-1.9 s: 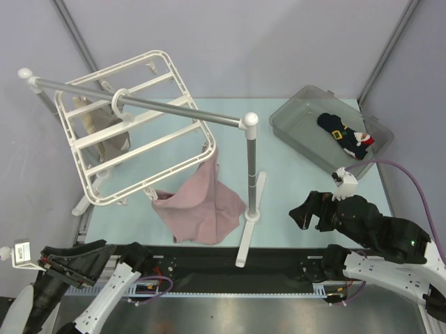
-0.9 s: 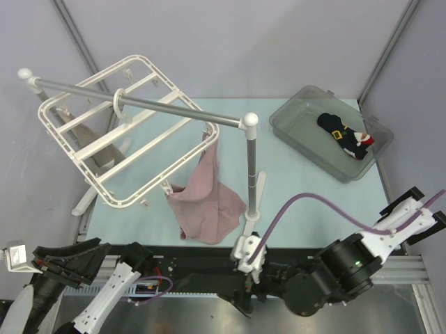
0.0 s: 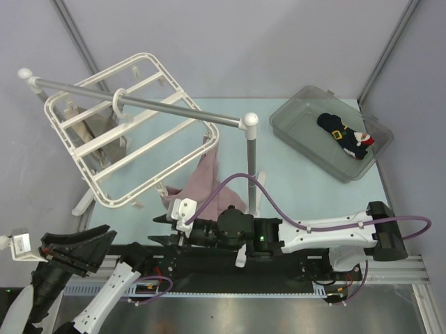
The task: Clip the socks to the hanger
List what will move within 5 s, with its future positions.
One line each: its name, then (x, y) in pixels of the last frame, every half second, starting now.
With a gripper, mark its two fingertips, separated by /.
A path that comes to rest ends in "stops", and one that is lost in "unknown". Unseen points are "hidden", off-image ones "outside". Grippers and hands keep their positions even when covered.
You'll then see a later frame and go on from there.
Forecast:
beige cloth: (96, 136) (97, 136) (94, 137) (94, 138) (93, 140) (93, 144) (91, 145) (91, 147) (91, 147) (92, 147) (92, 142)
robot's left gripper: (107, 223)/(114, 228) (93, 227)/(99, 232) (94, 227)/(100, 232) (99, 224)/(105, 230) (118, 218)/(125, 224) (130, 211)/(137, 217) (131, 205)/(136, 208) (132, 203)/(138, 205) (133, 202)/(139, 204) (138, 200)/(144, 202) (141, 200)/(141, 200)
robot's right gripper: (148, 236)/(153, 220) (135, 228)/(142, 213) (128, 214)/(140, 200) (130, 207)/(140, 196) (134, 209)/(137, 205) (133, 207)/(136, 202) (142, 212)/(145, 208) (141, 213)/(144, 209) (140, 214)/(143, 210) (141, 213)/(144, 209) (139, 216)/(147, 203)

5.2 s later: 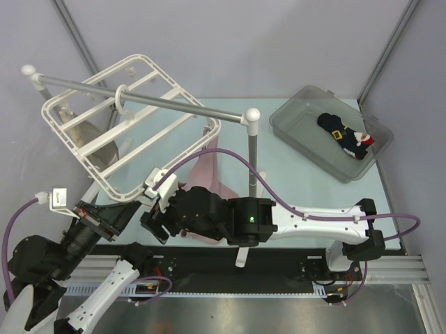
navy Santa sock: (344, 135) (344, 135) (344, 135) (344, 135) (344, 135) (344, 135) (344, 135) (344, 135) (344, 135) (344, 128) (343, 116)
beige cloth: (92, 141) (92, 140) (92, 140) (92, 139) (92, 139) (92, 136) (95, 132) (95, 130) (99, 129) stops
robot's right gripper: (141, 223)/(156, 201) (186, 234)/(199, 213) (269, 179)/(287, 171) (339, 146)/(359, 158) (350, 127)/(360, 148) (350, 140)/(350, 157) (359, 126)/(360, 142) (359, 126)/(361, 142) (360, 136)/(360, 138) (363, 121)/(363, 121) (361, 101)/(361, 101)

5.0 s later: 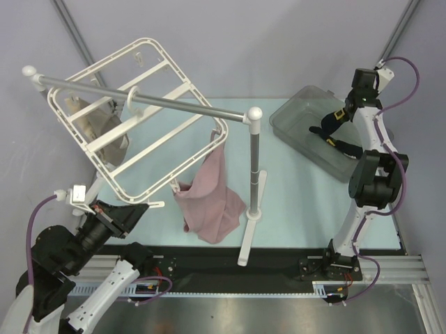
white clip hanger: (137, 120) (138, 122) (139, 125) (140, 125) (141, 127) (139, 132) (140, 132) (142, 133) (145, 134) stops
navy Santa sock: (343, 115) (358, 81) (340, 112) (301, 198) (205, 248) (199, 237) (195, 240) (187, 233) (181, 229) (179, 227) (185, 226)
beige cloth: (100, 130) (99, 131) (101, 133) (100, 135) (105, 136) (103, 140) (103, 141) (105, 142) (107, 143) stops
robot's left gripper: (147, 203)/(147, 203) (148, 203)/(148, 203) (145, 206)/(145, 206) (146, 206)/(146, 206) (144, 208)/(144, 208) (141, 215)/(141, 215) (141, 215)/(141, 215) (143, 216)/(143, 216) stops
robot's right gripper: (359, 101)/(359, 101) (388, 48)/(388, 48) (354, 94)/(354, 94) (308, 159)/(308, 159) (193, 242)/(193, 242) (198, 230)/(198, 230) (193, 236)/(193, 236) (186, 225)/(186, 225) (180, 222)/(180, 222) (174, 219)/(174, 219) (189, 217)/(189, 217)

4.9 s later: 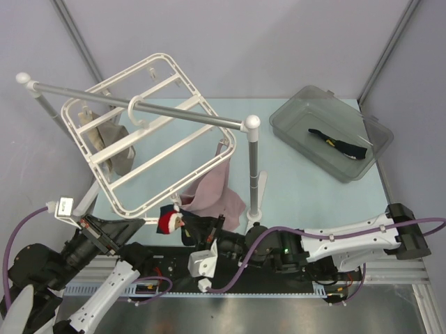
white clip hanger: (147, 134) (147, 134) (147, 134) (148, 134) (148, 135) (148, 135) (147, 132) (147, 132) (145, 131) (139, 137) (136, 135)
navy Santa sock: (183, 225) (194, 231) (189, 233) (185, 227) (179, 225) (175, 224) (173, 224) (175, 220) (193, 205) (214, 200) (208, 202)
pink cloth: (213, 199) (213, 199) (213, 199) (213, 199) (213, 199) (213, 198) (214, 197) (214, 197) (217, 191) (212, 190) (213, 189)
beige cloth: (109, 143) (109, 142) (109, 143) (110, 142) (110, 142) (110, 142) (108, 142) (110, 139) (104, 144) (92, 180) (91, 178)
robot's left gripper: (144, 218)/(144, 218) (145, 217)/(145, 217) (145, 217)/(145, 217) (145, 218)/(145, 218) (145, 218)/(145, 218) (144, 218)/(146, 218) (139, 224)/(144, 226) (122, 232)/(127, 237) (130, 228)/(137, 230) (127, 216)/(136, 218) (129, 196)/(141, 198)
robot's right gripper: (181, 219)/(181, 219) (190, 224)/(190, 224) (186, 224)/(186, 224) (185, 221)/(185, 221) (176, 219)/(176, 219) (174, 219)/(174, 219) (170, 220)/(170, 220) (175, 210)/(175, 210) (197, 189)/(197, 189) (215, 175)/(216, 174) (211, 186)/(220, 177)

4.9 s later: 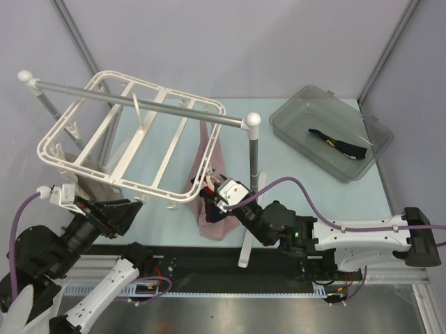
white clip hanger: (135, 136) (141, 131) (141, 129) (140, 130) (142, 130) (143, 130) (141, 132) (135, 134) (140, 127) stops
navy Santa sock: (211, 199) (190, 220) (186, 208) (180, 216) (174, 214) (176, 212) (205, 190) (212, 183) stops
pink cloth: (212, 189) (218, 190) (219, 189) (217, 191) (216, 192) (215, 193) (218, 186) (209, 182) (212, 174) stops
beige cloth: (91, 183) (93, 150) (103, 151) (89, 154) (106, 148) (98, 146) (98, 164) (88, 217) (93, 173) (94, 185) (98, 183)
grey and white drying stand: (167, 150) (168, 150) (168, 150) (168, 150) (168, 150) (168, 150) (168, 150) (168, 150) (170, 146) (174, 140) (175, 139)
robot's left gripper: (130, 197)/(141, 199) (122, 191)/(134, 193) (122, 191)/(130, 192) (103, 205)/(112, 208) (89, 211)/(98, 214) (88, 212)/(97, 216) (108, 209)/(117, 212) (136, 190)/(152, 200) (150, 176)/(169, 192) (163, 172)/(168, 175) (164, 173)/(167, 175)
robot's right gripper: (213, 182)/(219, 176) (200, 228)/(212, 206) (187, 238)/(202, 210) (139, 244)/(153, 216) (125, 226)/(139, 208) (139, 210)/(149, 200) (176, 182)/(187, 172) (190, 171)/(201, 160) (193, 169)/(203, 158) (195, 174)/(205, 162) (185, 218)/(196, 195)

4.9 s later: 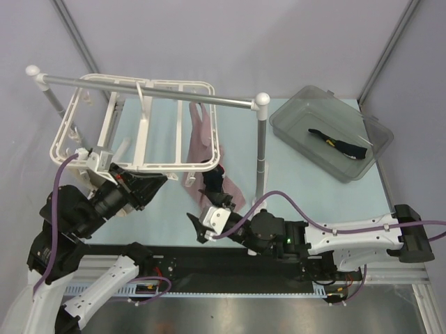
white clip hanger: (140, 125) (140, 125) (137, 127) (138, 128) (137, 128) (137, 127) (133, 124) (122, 127) stops
navy Santa sock: (213, 180) (212, 187) (210, 189) (210, 190) (209, 190) (207, 192) (211, 193) (208, 190) (205, 190) (208, 189) (210, 188)
beige cloth: (100, 184) (91, 178) (91, 174) (89, 178) (91, 179) (94, 176) (98, 175) (79, 197) (80, 182) (76, 188) (80, 186)
robot's left gripper: (164, 173)/(167, 174) (161, 176)/(164, 178) (158, 180)/(161, 182) (155, 182)/(158, 183) (154, 184)/(157, 185) (142, 184)/(157, 193) (131, 195)/(143, 206) (145, 184)/(150, 191) (152, 174)/(156, 179) (157, 171)/(160, 175) (159, 171)/(162, 175)
robot's right gripper: (187, 213)/(197, 191) (164, 219)/(172, 198) (163, 201)/(171, 185) (162, 199)/(171, 183) (159, 190)/(163, 183) (155, 195)/(157, 191) (162, 188)/(164, 186) stops

